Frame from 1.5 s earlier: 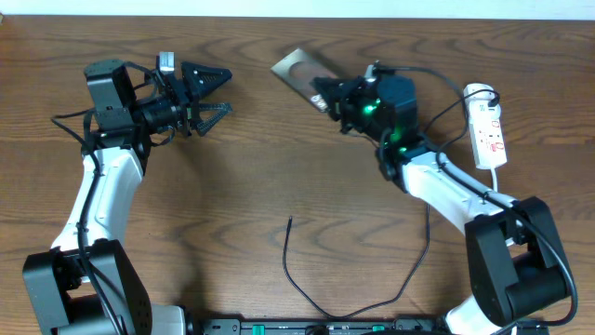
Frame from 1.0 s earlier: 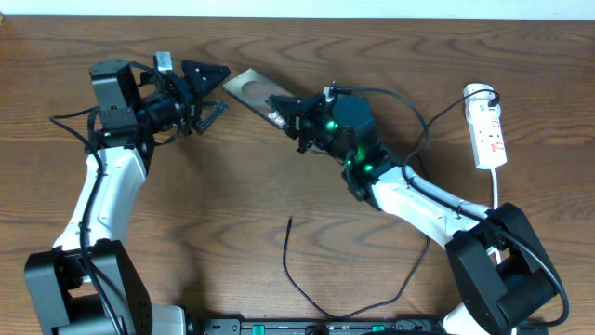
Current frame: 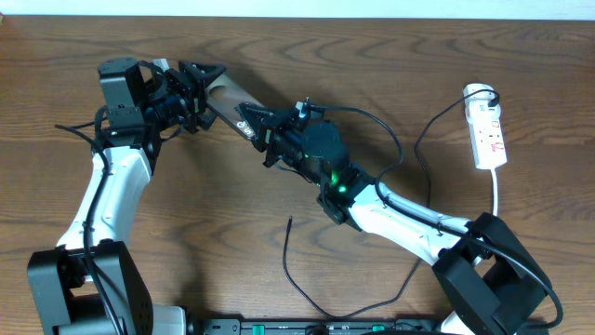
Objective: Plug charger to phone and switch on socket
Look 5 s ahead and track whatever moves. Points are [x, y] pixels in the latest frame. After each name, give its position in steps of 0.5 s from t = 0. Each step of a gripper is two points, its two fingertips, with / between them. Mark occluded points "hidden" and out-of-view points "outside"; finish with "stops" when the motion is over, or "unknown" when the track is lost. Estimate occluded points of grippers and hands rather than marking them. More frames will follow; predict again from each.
Galaxy smartphone: [234, 106] [235, 106] [236, 105] [236, 105] [209, 100] [174, 101] [159, 109] stops
robot's left gripper: [224, 95]/[224, 68] [224, 87]/[223, 75] [225, 79]/[225, 77] [227, 80]/[227, 79] [215, 78]/[215, 77] [148, 72]/[148, 71] [141, 70]/[141, 70] stops
robot's right gripper: [241, 108]/[241, 109] [242, 106]/[242, 107] [241, 108]/[241, 109] [239, 96]/[235, 121] [239, 90]/[234, 127] [241, 91]/[251, 116] [257, 110]/[280, 133] [274, 177]/[310, 194] [273, 212]/[309, 220] [278, 221]/[315, 229] [271, 235]/[304, 241]

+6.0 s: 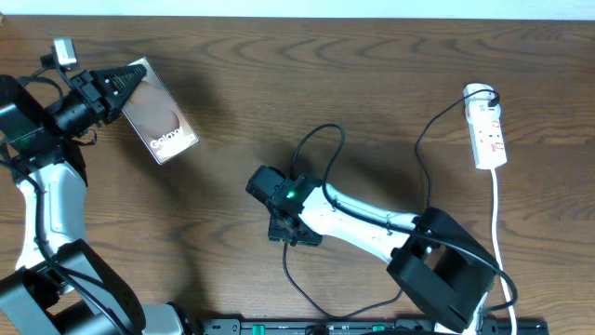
black charger cable: [428, 223] [428, 223] [428, 223] [425, 225] [421, 227] [418, 230] [411, 229] [393, 220] [388, 217] [385, 217] [382, 218]
robot's right gripper: [281, 233]/[304, 237] [284, 232]/[299, 234] [289, 233]/[294, 234] [292, 233]/[292, 233] [267, 231]/[267, 231] [245, 229]/[245, 229] [231, 226]/[231, 226] [222, 184]/[222, 184] [218, 179]/[218, 179] [215, 179]/[215, 179] [209, 179]/[209, 179]

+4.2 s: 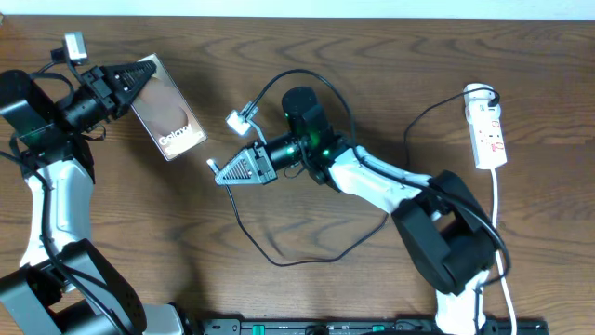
robot's left gripper: [153, 66]/[153, 66] [152, 66]/[152, 65] [154, 66]/[154, 66] [156, 67]/[156, 66] [167, 68]/[168, 67] stops
robot's right gripper: [218, 180]/[218, 180] [213, 176]/[213, 176] [206, 181]/[206, 181] [205, 180]/[205, 180] [205, 178]/[205, 178] stops

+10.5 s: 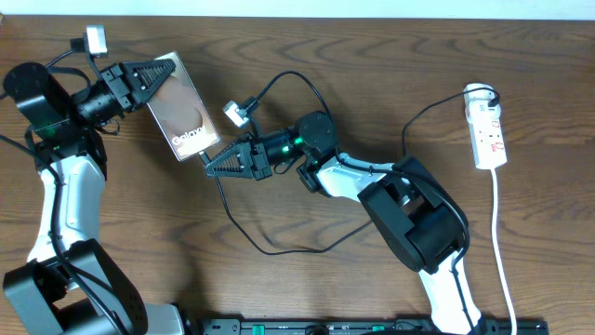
robot's right gripper: [209, 169]/[209, 169] [208, 169]/[208, 169] [206, 161]/[206, 161] [206, 160]/[206, 160] [205, 160]/[205, 160] [205, 158]/[205, 158] [205, 158]/[205, 158] [205, 157]/[205, 157] [205, 153]/[205, 152] [206, 146]/[205, 142] [206, 148]/[205, 139]

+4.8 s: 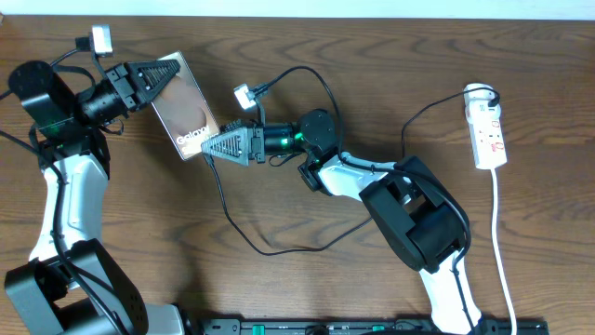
Galaxy smartphone: [185, 106] [181, 107] [165, 110] [167, 122] [174, 135] [178, 141] [193, 152] [210, 164] [216, 173] [217, 180] [217, 186]
black charger cable: [377, 212] [375, 212] [370, 209] [373, 210] [382, 214] [385, 216] [395, 219] [405, 220] stops
robot's left gripper: [177, 65]/[177, 65] [176, 65]/[176, 65] [148, 69]/[148, 69] [155, 84]/[155, 84] [165, 103]/[165, 102] [166, 106]/[166, 105] [183, 117]/[183, 117] [201, 133]/[202, 132] [209, 145]/[209, 144] [209, 151]/[209, 151] [209, 157]/[209, 157]
robot's right gripper: [206, 147]/[205, 140] [206, 148]/[205, 139] [223, 130]/[224, 126] [242, 125]/[248, 128] [249, 127]/[260, 132] [255, 135]/[277, 143] [273, 127]/[306, 128] [278, 130]/[312, 131] [274, 133]/[308, 134] stops

